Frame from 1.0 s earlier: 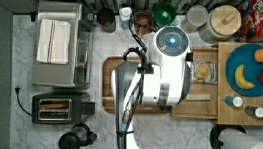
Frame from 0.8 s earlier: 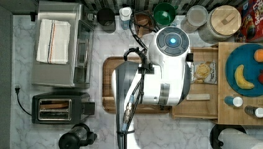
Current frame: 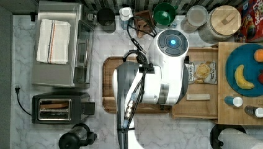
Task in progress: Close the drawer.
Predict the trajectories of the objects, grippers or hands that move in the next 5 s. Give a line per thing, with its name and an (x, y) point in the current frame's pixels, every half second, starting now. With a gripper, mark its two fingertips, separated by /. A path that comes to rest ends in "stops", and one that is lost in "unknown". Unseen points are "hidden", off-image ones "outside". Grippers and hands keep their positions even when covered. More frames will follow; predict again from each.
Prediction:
wooden drawer with black handle: (194, 82) (194, 82) (194, 82) (194, 82) (194, 82) (194, 82) (195, 82) (198, 82) (206, 82) (221, 82) (236, 82)
small bag of potato chips: (199, 73) (199, 73) (199, 73) (199, 73) (199, 73) (199, 73) (200, 73) (203, 73) (210, 73) (221, 73) hidden
pale wooden block: (198, 97) (198, 97) (198, 97) (198, 97) (198, 97) (198, 97) (199, 97) (201, 97) (203, 97) hidden hidden
gripper: (154, 75)/(145, 67) (146, 72)/(127, 64) (131, 69)/(119, 69) (132, 79)/(129, 79) (136, 88)/(133, 88) (142, 87)/(139, 87) (155, 80)/(152, 80) (164, 81)/(161, 81) (170, 81)/(167, 81) (187, 80)/(184, 81) (203, 82)/(200, 82)

